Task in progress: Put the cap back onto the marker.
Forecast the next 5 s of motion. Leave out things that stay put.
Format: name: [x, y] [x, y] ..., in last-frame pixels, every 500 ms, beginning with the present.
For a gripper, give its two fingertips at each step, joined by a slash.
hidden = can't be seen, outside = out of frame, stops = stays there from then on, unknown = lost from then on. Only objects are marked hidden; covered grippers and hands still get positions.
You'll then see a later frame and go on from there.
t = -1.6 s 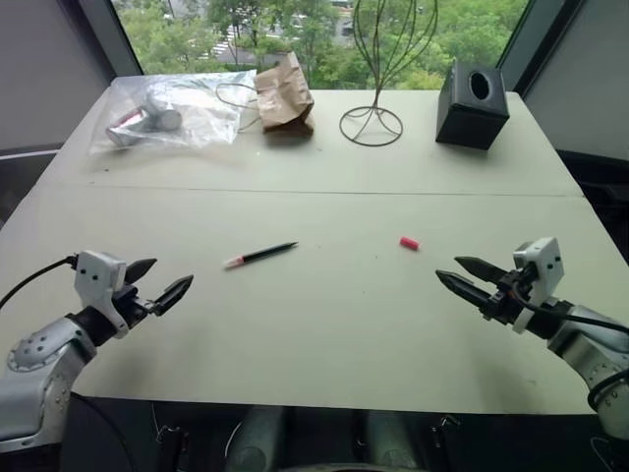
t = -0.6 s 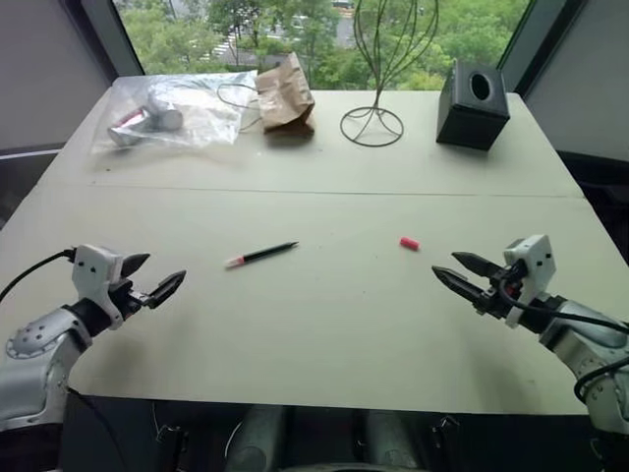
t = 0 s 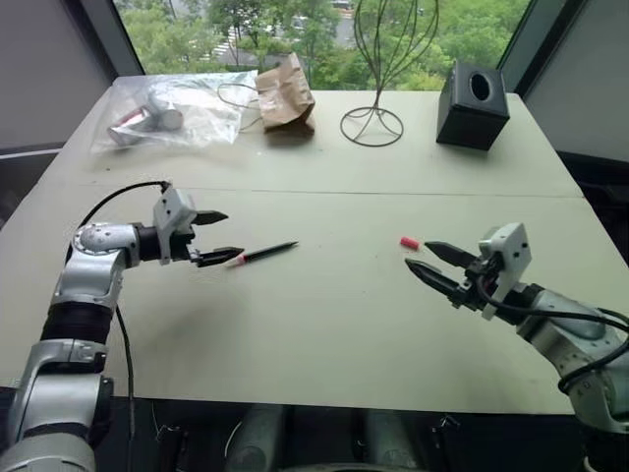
black marker with pale red end: [260, 255] [260, 255] [260, 255] [260, 255] [260, 255] [260, 254] [265, 239] [277, 226] [285, 240] [283, 248] [292, 242]
red marker cap: [409, 243] [409, 243] [409, 243] [409, 243] [409, 243] [409, 243] [409, 243] [405, 242] [399, 240] [395, 239] [393, 236]
left gripper: [229, 216]/[245, 250] [253, 227]/[263, 247] [277, 237]/[280, 244] [279, 236]/[282, 245] [272, 229]/[279, 253] [269, 243]/[273, 258] [273, 234]/[275, 240] [284, 221]/[287, 227] [292, 235]/[295, 241] [291, 244]/[294, 249] [300, 237]/[302, 243]
right gripper: [424, 243]/[405, 259] [422, 249]/[402, 264] [420, 255]/[400, 270] [420, 257]/[400, 272] [419, 257]/[399, 272] [418, 257]/[398, 271] [426, 243]/[405, 258] [424, 229]/[407, 246] [408, 233]/[395, 247] [399, 234]/[392, 243] [395, 232]/[391, 240]

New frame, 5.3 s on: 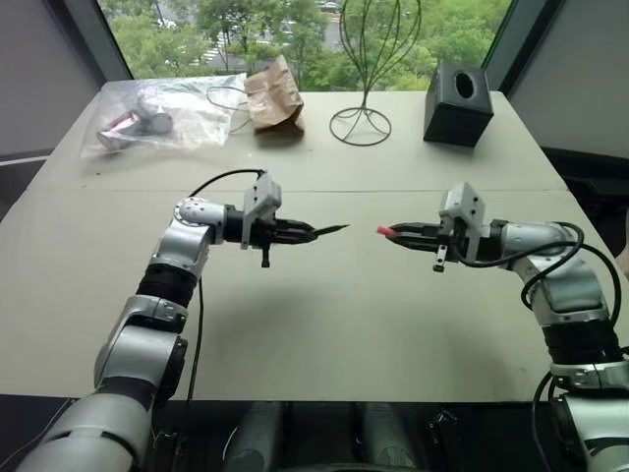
black marker with pale red end: [309, 234] [319, 242] [323, 241] [322, 244] [320, 247] [325, 249] [329, 241] [323, 234] [324, 237] [324, 237] [319, 246]
red marker cap: [387, 232] [371, 237] [371, 242] [371, 241] [371, 241] [367, 247] [370, 243] [364, 234] [364, 237] [364, 238] [356, 247]
left gripper: [316, 230]/[317, 237] [328, 237]/[330, 244] [331, 236]/[333, 243] [329, 239]/[331, 247] [327, 242]/[329, 250] [331, 245]/[331, 253] [338, 238]/[337, 245] [333, 230]/[332, 237] [335, 233]/[335, 241] [335, 234]/[335, 241] [328, 243]/[327, 250]
right gripper: [389, 227]/[385, 236] [374, 233]/[371, 242] [374, 237]/[370, 246] [374, 236]/[371, 246] [374, 236]/[371, 246] [370, 243]/[366, 252] [371, 238]/[370, 248] [365, 229]/[363, 238] [364, 232]/[363, 242] [364, 233]/[363, 242] [375, 221]/[372, 250]

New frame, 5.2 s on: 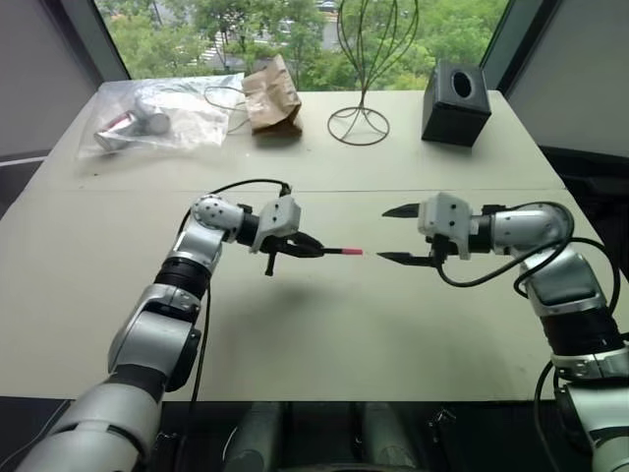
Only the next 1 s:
black marker with pale red end: [316, 250] [262, 236] [225, 230]
red marker cap: [352, 252] [283, 217] [244, 209]
left gripper: [324, 247]/[323, 255] [262, 231]/[274, 235] [212, 215]/[254, 222]
right gripper: [381, 214]/[376, 254] [424, 193]/[398, 220] [425, 207]/[397, 228]

